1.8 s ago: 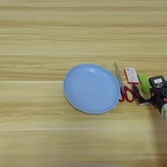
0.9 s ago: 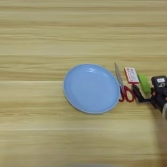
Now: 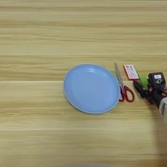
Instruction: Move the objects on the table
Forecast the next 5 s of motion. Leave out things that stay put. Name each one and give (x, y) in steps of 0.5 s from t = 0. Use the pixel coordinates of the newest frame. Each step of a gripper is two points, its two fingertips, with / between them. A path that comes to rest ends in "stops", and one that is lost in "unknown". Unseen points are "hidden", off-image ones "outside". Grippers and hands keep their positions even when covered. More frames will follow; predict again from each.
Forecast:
green rectangular block: (144, 84) (145, 84) (147, 86) (146, 86) (145, 86) (144, 81) (131, 78) (113, 77) (98, 80) (92, 83) (87, 87)
black robot gripper: (133, 81)/(151, 78) (138, 82)/(148, 80) (141, 83)/(150, 82) (139, 84)/(149, 83) (139, 84)/(148, 82) (138, 79)/(147, 77) (125, 76)/(135, 74) (107, 76)/(116, 73) (90, 79)/(100, 75) (84, 83)/(96, 78) (78, 86)/(92, 80)

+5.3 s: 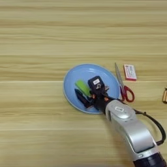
black robot gripper: (75, 89)/(90, 82) (75, 81)/(96, 73) (87, 71)/(110, 65) (105, 66)/(129, 63) (121, 65)/(145, 63) (121, 67)/(144, 66) (121, 69)/(144, 67) (122, 70)/(143, 68) (123, 71)/(141, 69) (126, 71)/(139, 69) (127, 71)/(138, 70)

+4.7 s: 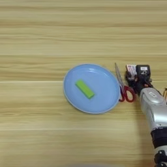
small red and white box: (132, 73) (132, 73) (131, 72) (129, 67) (121, 67) (112, 69) (104, 73) (102, 78) (101, 81) stops
black robot gripper: (127, 71)/(138, 70) (127, 71)/(138, 70) (126, 70)/(137, 69) (124, 66)/(136, 64) (116, 67)/(127, 64) (106, 70)/(118, 66) (99, 74)/(109, 69) (97, 79)/(107, 74) (95, 81)/(108, 76) (94, 77)/(112, 71) (101, 71)/(124, 66)

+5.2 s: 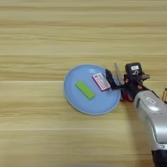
green rectangular block: (85, 90) (85, 90) (85, 90) (84, 90) (79, 90) (76, 90) (73, 89) (71, 89) stops
small red and white box: (102, 82) (102, 82) (102, 82) (101, 82) (96, 83) (93, 83) (91, 83) (89, 83) stops
blue round plate: (92, 89) (92, 89) (92, 89) (91, 89) (86, 89) (82, 89) (80, 89) (78, 88) stops
red-handled scissors: (124, 86) (124, 86) (124, 86) (123, 86) (121, 87) stops
black robot gripper: (106, 68)/(130, 64) (124, 69)/(148, 68) (124, 73)/(147, 71) (118, 77)/(141, 74) (113, 77)/(136, 73) (115, 74)/(138, 71) (120, 71)/(144, 69) (126, 68)/(150, 67) (135, 72)/(157, 71) (145, 76)/(163, 76) (151, 80)/(166, 79)

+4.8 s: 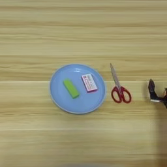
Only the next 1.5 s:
black robot gripper: (151, 79)/(166, 79) (151, 81)/(166, 80) (152, 82)/(166, 82) (152, 84)/(166, 83)

